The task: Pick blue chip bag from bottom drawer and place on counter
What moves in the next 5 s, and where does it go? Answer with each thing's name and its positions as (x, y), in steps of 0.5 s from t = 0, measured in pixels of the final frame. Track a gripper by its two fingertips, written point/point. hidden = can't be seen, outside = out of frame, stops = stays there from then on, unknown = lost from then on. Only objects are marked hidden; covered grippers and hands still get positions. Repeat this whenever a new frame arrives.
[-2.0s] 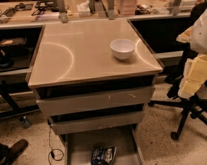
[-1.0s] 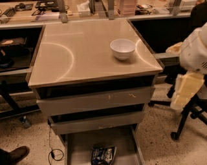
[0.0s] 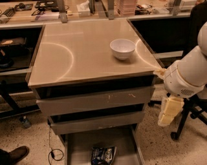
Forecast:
robot gripper with yellow fingers: (154, 73)/(162, 124) (143, 86)/(149, 136) (133, 99)/(137, 144) (130, 104)/(134, 147) (122, 117)/(125, 157) (117, 126)/(118, 163) (115, 131)/(114, 164) (116, 133)/(111, 164) (115, 136)/(111, 164) (113, 138)/(109, 164) (109, 140)/(106, 164)

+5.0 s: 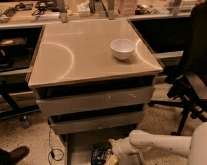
blue chip bag: (103, 157) (103, 157) (103, 157) (103, 157) (103, 157) (103, 157) (102, 157) (101, 157) (100, 159) (98, 160) (97, 160)
robot gripper with yellow fingers: (109, 140)/(106, 164) (106, 143)/(104, 164) (105, 144)/(103, 164) (104, 144)/(101, 164) (104, 144)/(100, 164) (104, 144)/(100, 164) (104, 145)/(101, 164) (104, 148)/(100, 164) (102, 152)/(99, 164) (100, 155)/(98, 163) (99, 155)/(97, 163)

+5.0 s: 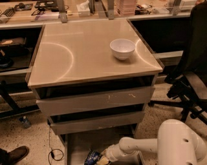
blue chip bag: (97, 160) (96, 158) (96, 155) (97, 152) (97, 151) (97, 144) (96, 138) (95, 132) (96, 127) (98, 123) (98, 115)
robot gripper with yellow fingers: (99, 155)/(97, 163) (99, 153)/(96, 162) (99, 150)/(97, 159) (99, 147)/(97, 156) (100, 145)/(98, 155) (100, 139)/(98, 149) (101, 132)/(97, 143) (100, 125)/(96, 137) (101, 121)/(98, 133) (103, 116)/(100, 130) (104, 107)/(101, 121)

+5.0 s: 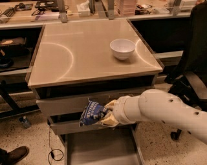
blue chip bag: (98, 115) (96, 107) (96, 102) (92, 88) (87, 73) (80, 66) (74, 58) (67, 58) (62, 57) (58, 58) (57, 59)
robot gripper with yellow fingers: (104, 107)/(101, 121) (103, 99)/(100, 115) (103, 94)/(101, 111) (98, 78)/(96, 96) (93, 63)/(91, 81) (85, 56)/(83, 72) (76, 50)/(76, 63) (69, 48)/(69, 61) (64, 48)/(63, 60) (60, 48)/(60, 61) (60, 49)/(59, 62)

